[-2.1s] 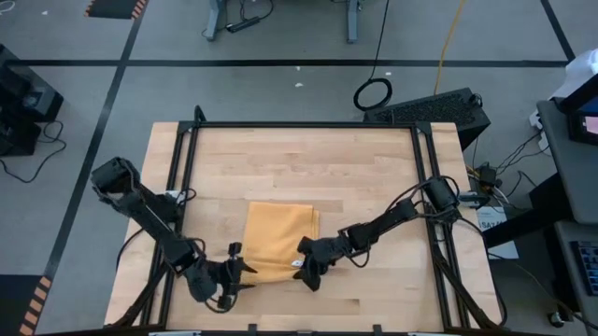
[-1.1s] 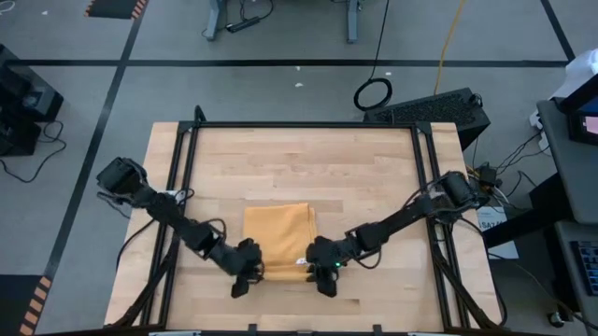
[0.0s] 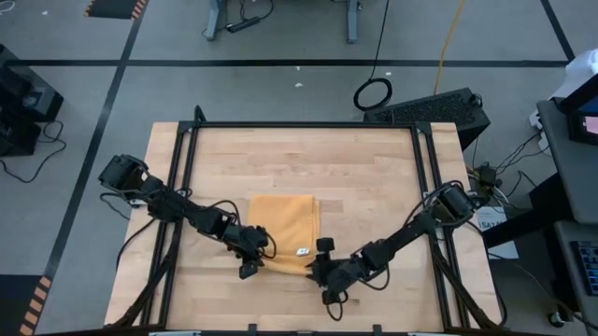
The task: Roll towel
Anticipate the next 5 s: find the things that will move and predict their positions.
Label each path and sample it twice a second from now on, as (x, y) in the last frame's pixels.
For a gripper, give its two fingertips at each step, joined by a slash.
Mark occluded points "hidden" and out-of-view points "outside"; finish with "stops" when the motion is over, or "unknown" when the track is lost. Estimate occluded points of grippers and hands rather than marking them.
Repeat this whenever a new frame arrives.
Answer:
orange towel: (284, 234) (279, 234) (274, 224) (273, 222) (268, 232) (265, 238) (262, 239) (262, 239) (264, 238) stops
robot's left gripper: (263, 264)/(263, 265) (261, 266)/(261, 268) (257, 255)/(255, 267) (258, 252)/(257, 264) (261, 263)/(261, 264) (256, 267)/(256, 267) (252, 265)/(252, 266) (249, 263)/(249, 263) (254, 257)/(254, 259) (238, 256)/(238, 266) (242, 257)/(238, 272)
robot's right gripper: (306, 275)/(305, 266) (302, 270)/(302, 270) (297, 253)/(297, 253) (296, 248)/(296, 248) (293, 253)/(293, 251) (304, 285)/(299, 276) (288, 280)/(285, 264) (286, 275)/(283, 256) (288, 273)/(287, 254) (289, 270)/(289, 255) (289, 266)/(289, 258)

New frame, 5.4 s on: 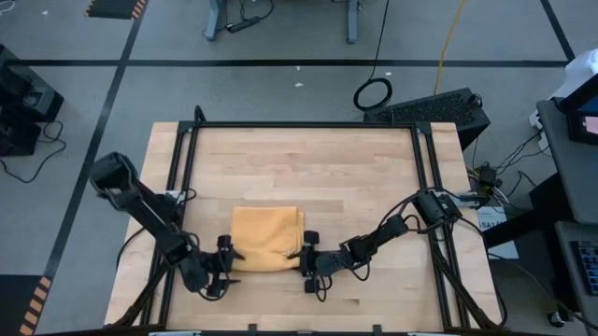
orange towel: (267, 239) (267, 241) (258, 253) (251, 247) (251, 247) (252, 248) (256, 250) (256, 252) (255, 250) (253, 254) (250, 259)
robot's left gripper: (245, 261)/(240, 282) (245, 262)/(245, 266) (236, 276)/(236, 277) (228, 267)/(228, 268) (228, 267)/(229, 268) (234, 256)/(234, 263) (243, 247)/(240, 266) (240, 264)/(234, 284) (240, 271)/(239, 276) (238, 275)/(238, 276) (235, 278)/(235, 278)
robot's right gripper: (289, 265)/(290, 259) (289, 269)/(290, 263) (294, 284)/(293, 269) (289, 288)/(287, 271) (270, 277)/(267, 260) (272, 258)/(272, 247) (277, 278)/(277, 277) (273, 273)/(273, 272) (271, 269)/(271, 267) (282, 280)/(279, 267) (273, 292)/(270, 275)

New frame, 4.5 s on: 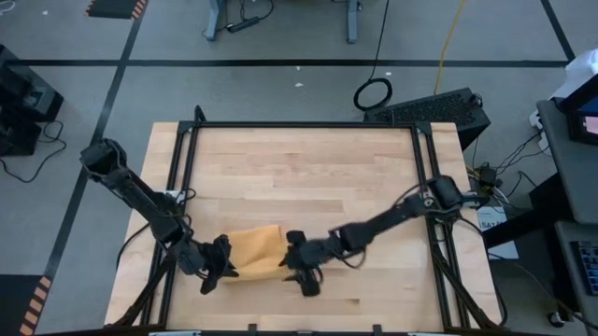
orange towel: (253, 254) (250, 259) (249, 256) (246, 254) (245, 256) (245, 262) (245, 267) stops
robot's left gripper: (238, 275)/(238, 276) (235, 278)/(235, 278) (234, 278)/(234, 279) (234, 278)/(234, 278) (234, 270)/(235, 275) (230, 268)/(227, 283) (236, 269)/(231, 286) (230, 281)/(230, 285) (226, 277)/(226, 279) stops
robot's right gripper: (282, 280)/(279, 267) (273, 292)/(270, 275) (270, 280)/(267, 264) (268, 273)/(263, 254) (274, 263)/(273, 259) (280, 282)/(280, 281) (278, 278)/(278, 277) (275, 275)/(276, 274) (279, 268)/(278, 257) (273, 286)/(269, 266) (270, 280)/(268, 262)

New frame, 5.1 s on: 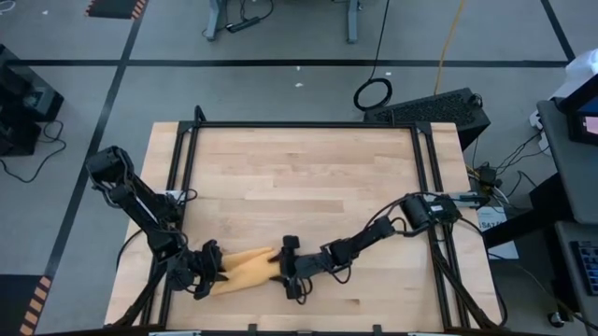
orange towel: (243, 270) (240, 270) (240, 268) (240, 268) (243, 268) (261, 265) (280, 256) (285, 250) stops
robot's left gripper: (227, 276)/(227, 280) (223, 256)/(221, 271) (228, 258)/(224, 277) (222, 268)/(217, 286) (221, 276)/(221, 278) (237, 272)/(237, 274) (257, 263)/(257, 265) (260, 256)/(260, 258) (262, 253)/(262, 254) (256, 254)/(254, 262) (268, 241)/(268, 248)
robot's right gripper: (270, 278)/(270, 261) (272, 272)/(272, 270) (270, 270)/(270, 268) (270, 267)/(271, 266) (273, 274)/(274, 272) (291, 272)/(292, 263) (279, 282)/(278, 277) (280, 255)/(280, 255) (286, 244)/(286, 244) stops

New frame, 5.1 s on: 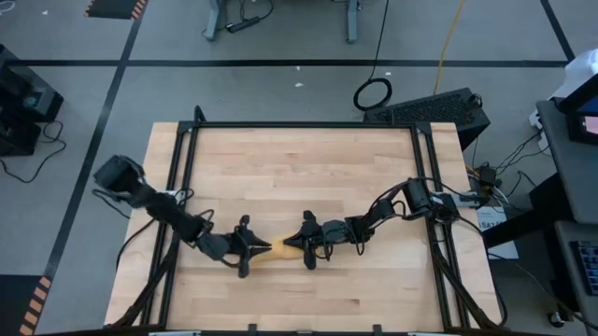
robot's left gripper: (271, 245)/(271, 250) (273, 249)/(273, 249) (271, 251)/(271, 252) (267, 247)/(267, 248) (263, 240)/(263, 241) (251, 213)/(251, 214) (254, 204)/(254, 205) (254, 209)/(254, 209) (254, 213)/(254, 214) (251, 213)/(251, 213) (245, 208)/(245, 208)
robot's right gripper: (287, 243)/(287, 242) (287, 243)/(287, 243) (283, 240)/(283, 240) (286, 243)/(286, 243) (293, 237)/(293, 237) (337, 237)/(337, 237) (357, 229)/(357, 229) (363, 225)/(363, 225) (364, 224)/(364, 224) (365, 224)/(365, 224) (371, 223)/(371, 223)

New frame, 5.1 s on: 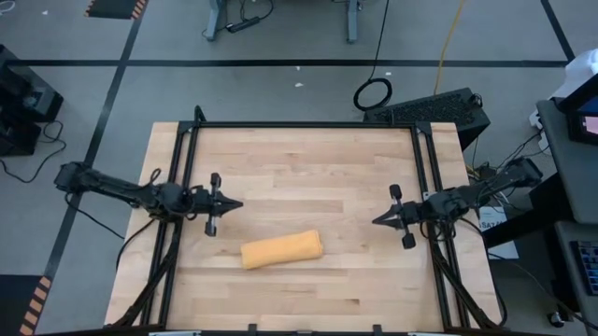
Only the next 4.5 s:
robot's left gripper: (244, 206)/(244, 206) (235, 200)/(235, 200) stops
robot's right gripper: (372, 222)/(372, 222) (380, 219)/(380, 219) (376, 209)/(376, 209) stops

